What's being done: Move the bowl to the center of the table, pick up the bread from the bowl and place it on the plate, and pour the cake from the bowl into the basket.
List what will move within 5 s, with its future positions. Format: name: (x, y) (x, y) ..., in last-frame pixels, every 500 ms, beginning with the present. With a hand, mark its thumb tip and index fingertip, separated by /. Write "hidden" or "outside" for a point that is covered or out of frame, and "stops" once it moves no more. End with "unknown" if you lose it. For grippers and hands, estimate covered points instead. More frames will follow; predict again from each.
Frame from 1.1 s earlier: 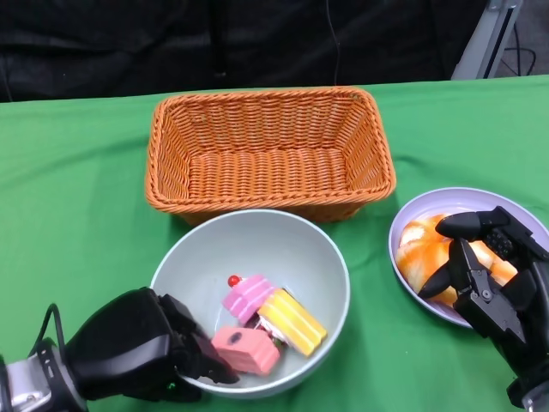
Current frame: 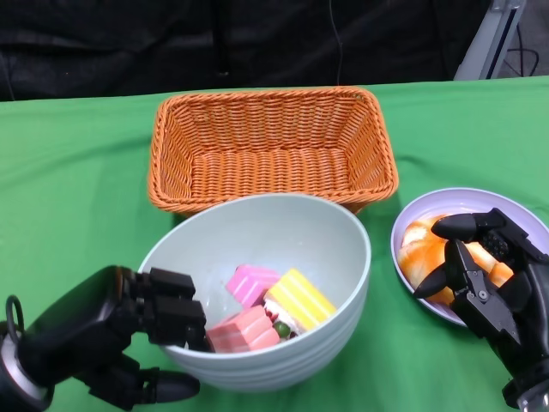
pale blue-green bowl: (255, 293) (269, 233) (284, 173) (296, 116) (297, 73) (296, 55) (290, 76) (281, 91) (264, 83) (262, 51) (266, 69)
salmon-pink cake slice: (243, 334) hidden hidden hidden hidden hidden hidden hidden hidden (223, 173) (223, 173)
yellow cake slice: (298, 303) hidden hidden hidden hidden hidden hidden (244, 153) hidden (244, 153) (244, 153)
magenta cake slice with cherry: (253, 286) hidden hidden hidden hidden hidden hidden hidden hidden (303, 153) (303, 153)
chocolate cake slice: (267, 314) hidden hidden hidden hidden hidden hidden hidden hidden hidden (280, 142)
left robot hand: (199, 387)/(212, 355) (220, 318)/(228, 276) (241, 249)/(244, 197) (260, 179)/(257, 121) (272, 103)/(253, 59) (274, 58)/(252, 37) (261, 60)/(255, 76) (247, 58)/(251, 97) (241, 41)/(237, 75) (256, 38)/(234, 37) (262, 117)/(242, 63)
right robot hand: (414, 296)/(431, 229) (410, 300)/(425, 233) (406, 304)/(418, 237) (402, 307)/(412, 241) (399, 311)/(407, 245) (398, 314)/(404, 248) (398, 315)/(403, 249) (398, 316)/(402, 250) (399, 317)/(402, 251) stops

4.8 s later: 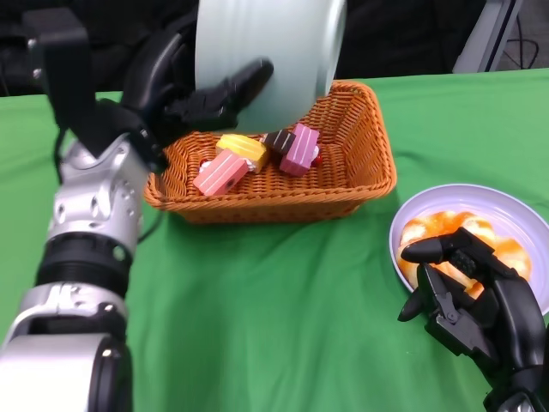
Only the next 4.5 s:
pale blue-green bowl: (268, 39) (264, 115) (235, 190) (206, 257) (183, 286) (176, 289) (183, 282) (187, 277) stops
left robot hand: (272, 63)/(237, 21) (247, 197)/(250, 125) (198, 282)/(211, 239) (159, 347)/(178, 320) (134, 370)/(147, 358) (131, 394)/(170, 316) (156, 340)/(193, 281) (153, 313)/(173, 324) (150, 331)/(165, 360) (159, 336)/(170, 367)
right robot hand: (399, 319)/(401, 255) (397, 319)/(400, 254) (398, 321)/(401, 255) (398, 322)/(401, 256) (398, 324)/(401, 259) (398, 327)/(400, 261) (395, 330)/(396, 265) (387, 346)/(381, 288) (380, 360)/(369, 308) (378, 364)/(366, 315)

